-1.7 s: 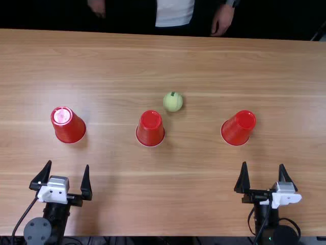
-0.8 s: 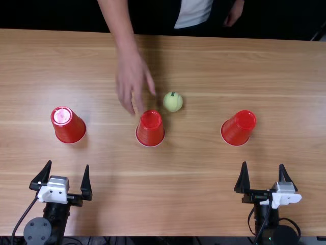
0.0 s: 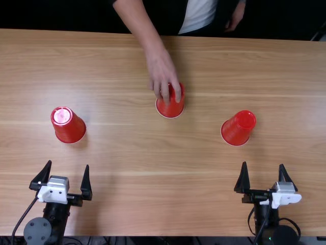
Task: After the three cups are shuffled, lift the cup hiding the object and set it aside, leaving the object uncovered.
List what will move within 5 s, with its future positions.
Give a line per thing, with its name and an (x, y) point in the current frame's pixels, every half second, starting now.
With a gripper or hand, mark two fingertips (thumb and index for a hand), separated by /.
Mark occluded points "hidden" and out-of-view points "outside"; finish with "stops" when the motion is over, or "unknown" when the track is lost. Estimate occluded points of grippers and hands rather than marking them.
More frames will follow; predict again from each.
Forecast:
red plastic cup: (68, 125) (68, 125) (68, 125) (68, 129) (112, 156) (199, 154) (230, 132) (231, 125) stops
red plastic cup: (170, 100) (159, 121) (154, 131) (154, 130) (154, 130) (154, 130) (154, 130) (154, 130) (152, 131) (109, 128) (83, 123)
red plastic cup: (238, 128) (238, 128) (238, 128) (238, 129) (199, 111) (119, 102) (84, 116) (80, 123) (83, 120) (129, 105) (152, 109)
hand on the left: (178, 88)/(178, 102) (165, 106)/(164, 125) (131, 101)/(122, 116) (90, 93)/(79, 111) (117, 121)/(112, 143) (203, 123)/(203, 143) (236, 102)/(239, 116) (140, 94)/(137, 109) (84, 91)/(83, 106) (128, 77)/(132, 91) (151, 79)/(158, 94)
hand on the right: (227, 27)/(225, 31) (227, 25)/(225, 28) (232, 26)/(230, 31) (235, 68)/(237, 83) (199, 86)/(199, 101) (121, 77)/(113, 87) (85, 83)/(74, 94) (135, 86)/(130, 101) (157, 87)/(155, 115) (113, 85)/(106, 114) (86, 80)/(77, 108)

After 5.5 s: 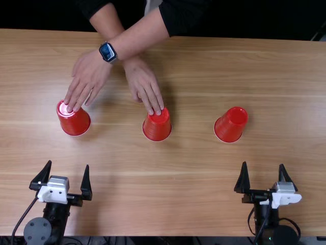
hand on the left: (155, 89)/(162, 109) (137, 51)/(140, 63) (118, 9)/(115, 11) (115, 2)/(110, 3) outside outside outside outside (112, 7)/(106, 7) (112, 13)/(106, 13) (111, 17)/(106, 18)
hand on the right: (73, 76)/(65, 104) (143, 51)/(137, 67) (224, 24)/(222, 29) (221, 27)/(219, 32) (222, 24)/(221, 27) (224, 21)/(223, 24) (224, 19)/(222, 23) (223, 19)/(221, 23) (224, 23)/(223, 26) (223, 27)/(222, 30) (221, 29)/(220, 32)
robot's left gripper: (53, 161)/(88, 165) (53, 161)/(88, 165) (54, 161)/(89, 166) (42, 157)/(81, 162) (18, 151)/(63, 152) (17, 143)/(61, 143) (24, 136)/(66, 136) (31, 126)/(70, 126) (38, 110)/(75, 110) (45, 106)/(79, 106) (54, 109)/(86, 110)
robot's right gripper: (245, 161)/(281, 163) (245, 161)/(281, 163) (246, 161)/(282, 163) (262, 162)/(304, 165) (263, 156)/(306, 157) (261, 151)/(303, 150) (254, 153)/(294, 151) (247, 150)/(285, 147) (243, 145)/(280, 141) (239, 144)/(276, 140) (239, 144)/(275, 140)

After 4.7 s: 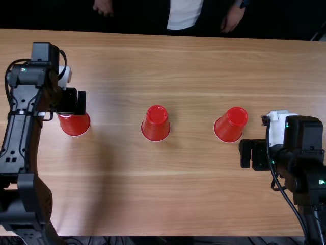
red plastic cup: (73, 118) (73, 118) (73, 118) (71, 115) (62, 107) (39, 110) (22, 122) (22, 132) (22, 138) (21, 141) (21, 141)
hand on the left: (112, 15)/(106, 16) (111, 18)/(105, 19) (112, 21)/(106, 21) (112, 21)/(106, 22) (113, 21)/(107, 22) (113, 23)/(107, 23) stops
robot's left gripper: (48, 108)/(81, 108) (54, 109)/(86, 110) (55, 111)/(82, 112) (58, 112)/(77, 112) (46, 99)/(68, 99) (14, 108)/(37, 103) (3, 119)/(26, 114) (2, 127)/(28, 122) outside/(31, 123) outside/(30, 115) (20, 122)/(63, 121)

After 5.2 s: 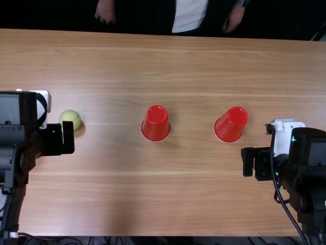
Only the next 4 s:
hand on the left: (114, 23)/(108, 24) (115, 23)/(108, 24) (115, 24)/(108, 25) (114, 23)/(108, 24) (114, 23)/(107, 24) (114, 23)/(107, 24) (115, 24)/(108, 26) (119, 22)/(113, 23) (126, 18)/(120, 18)
hand on the right: (224, 29)/(223, 32) (228, 32)/(233, 32) (230, 31)/(227, 32) (224, 30)/(222, 33) (223, 30)/(222, 32) (224, 30)/(223, 32) (224, 31)/(223, 34) (228, 33)/(228, 35) (235, 34)/(236, 37)
robot's left gripper: (26, 133)/(68, 131) (33, 158)/(73, 155) (37, 187)/(75, 184) (39, 191)/(76, 188) (40, 193)/(76, 190) (37, 166)/(74, 165) (47, 163)/(81, 163) stops
robot's right gripper: (242, 150)/(279, 146) (243, 161)/(281, 156) (248, 175)/(288, 170) (255, 189)/(298, 185) (252, 192)/(293, 191) (264, 168)/(309, 169) (244, 163)/(281, 163) (242, 163)/(278, 163) (242, 163)/(278, 163)

